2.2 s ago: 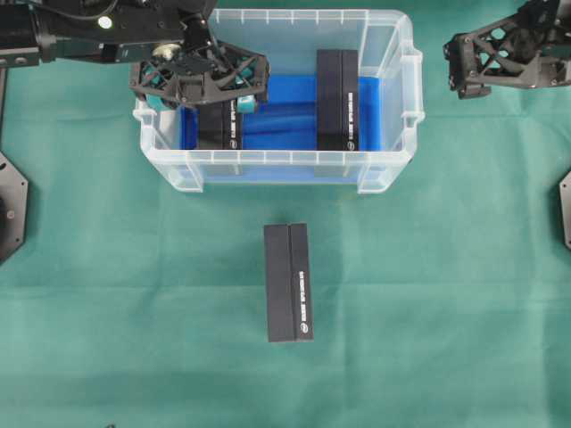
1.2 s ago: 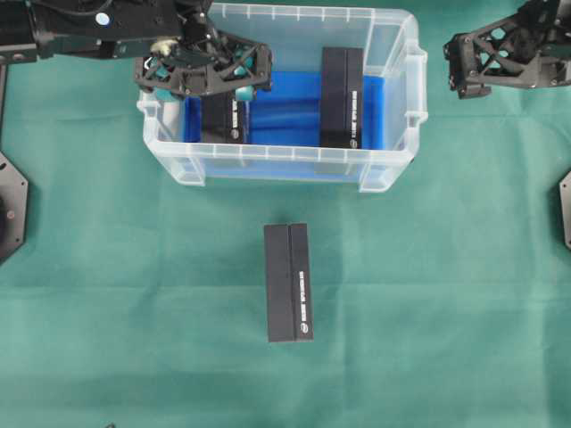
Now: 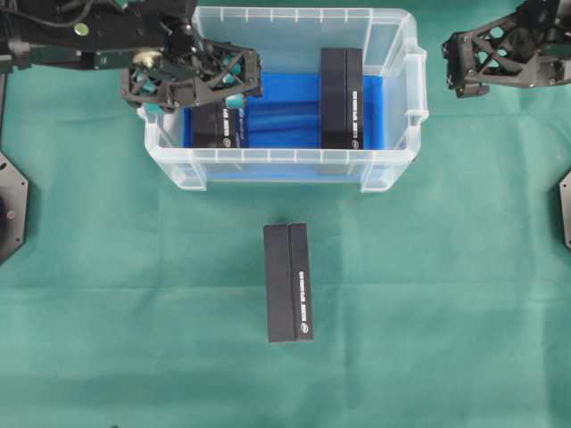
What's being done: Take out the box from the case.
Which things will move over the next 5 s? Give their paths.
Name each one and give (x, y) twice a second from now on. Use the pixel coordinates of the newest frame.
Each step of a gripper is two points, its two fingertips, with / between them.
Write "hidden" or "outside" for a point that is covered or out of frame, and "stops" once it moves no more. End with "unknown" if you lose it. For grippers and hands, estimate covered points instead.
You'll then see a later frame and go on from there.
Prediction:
black box: (218, 102) (211, 89) (207, 79) (204, 76) (203, 77) (203, 77) (202, 79) (199, 103) (189, 177) (177, 238) (175, 267)
robot's left gripper: (198, 104)/(236, 101) (185, 68)/(228, 63) (175, 42)/(222, 35) (170, 42)/(218, 35) (169, 42)/(217, 36) (169, 42)/(217, 36) (169, 42)/(217, 36) (165, 68)/(214, 64) (155, 155)/(206, 154) (140, 241)/(192, 241) (140, 254)/(192, 255)

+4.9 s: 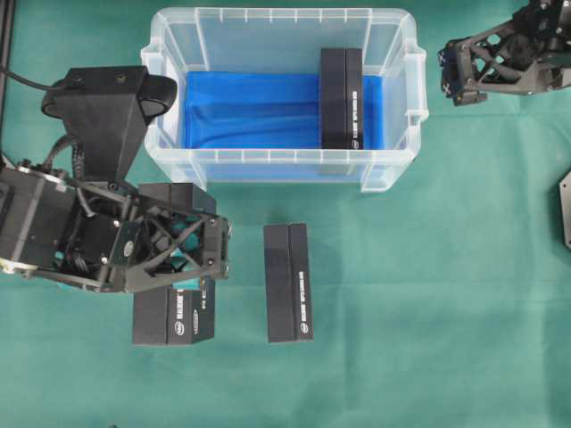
black box: (175, 264) (174, 277) (182, 283) (186, 284) (189, 286) stops
robot's left gripper: (140, 253)/(192, 254) (144, 267)/(192, 269) (157, 275)/(198, 277) (156, 275)/(196, 277) (151, 279)/(213, 281) (151, 279)/(213, 282) (160, 282)/(222, 284) (152, 276)/(222, 280) (146, 273)/(220, 276) (90, 277)/(164, 284) (36, 268)/(108, 275)

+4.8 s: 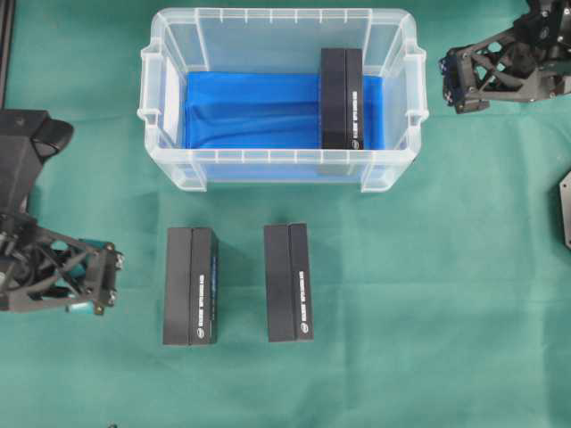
robot's left gripper: (43, 272)/(116, 279) (34, 252)/(105, 258) (20, 168)/(90, 169) (1, 95)/(72, 95) (1, 93)/(72, 92) (1, 93)/(72, 92) (1, 93)/(72, 93) (8, 90)/(77, 91) stops
robot's right gripper: (443, 86)/(505, 84) (444, 87)/(507, 85) (449, 89)/(512, 86) (453, 90)/(517, 88) (453, 90)/(517, 87) (452, 89)/(517, 88) (395, 78)/(458, 80) (324, 82)/(388, 81) (312, 84)/(377, 83) stops

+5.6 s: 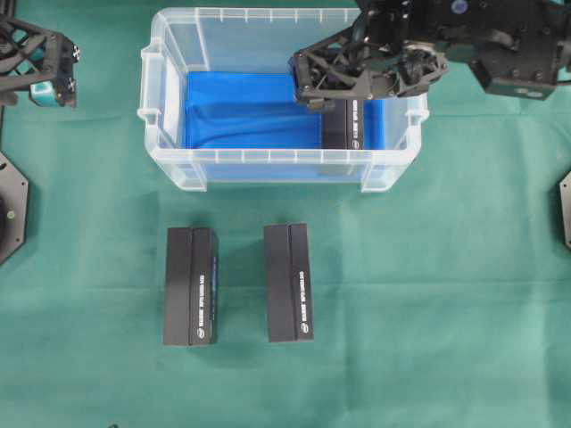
black box: (341, 101) (341, 101) (341, 101) (340, 101) (341, 100) (343, 100) (345, 100) (349, 98) (357, 92) (361, 83) (362, 74)
robot's right gripper: (311, 87)/(376, 85) (314, 94)/(377, 92) (318, 93)/(378, 93) (311, 95)/(370, 96) (310, 97)/(369, 97) (315, 97)/(365, 98) (323, 96)/(367, 97) (328, 93)/(373, 94) (334, 81)/(381, 83) (341, 57)/(392, 61) (339, 36)/(393, 41)

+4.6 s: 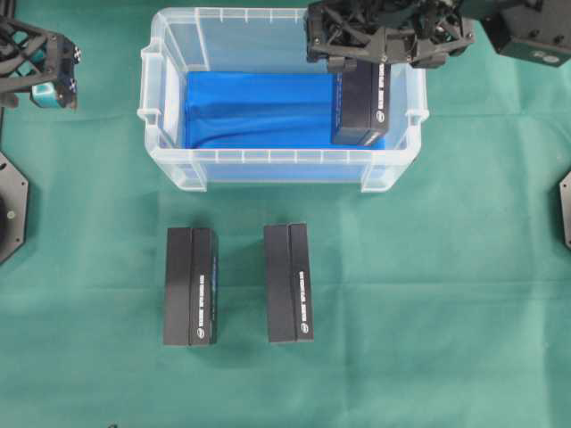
black box: (361, 81) (362, 71) (364, 71) (365, 71) (365, 71) (365, 71) (366, 83) (374, 140) (382, 195) (390, 249) (391, 273)
robot's right gripper: (340, 51)/(392, 56) (340, 33)/(396, 38) (341, 32)/(398, 37) (342, 33)/(398, 37) (342, 33)/(398, 37) (341, 33)/(397, 37) (341, 35)/(397, 39) (342, 96)/(400, 94) (353, 198)/(413, 194) (365, 256)/(426, 253) (366, 249)/(427, 246)

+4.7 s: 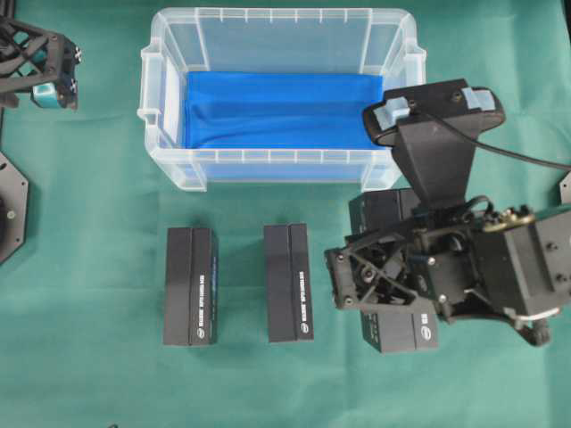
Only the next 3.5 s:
black box: (393, 270) (389, 275) (385, 279) (382, 282) (379, 284) stops
robot's right gripper: (367, 254)/(428, 251) (368, 250)/(429, 246) (362, 265)/(414, 263) (363, 270)/(410, 271) (359, 273)/(405, 274) (359, 274)/(406, 275) (351, 272)/(414, 274) (349, 265)/(414, 268)

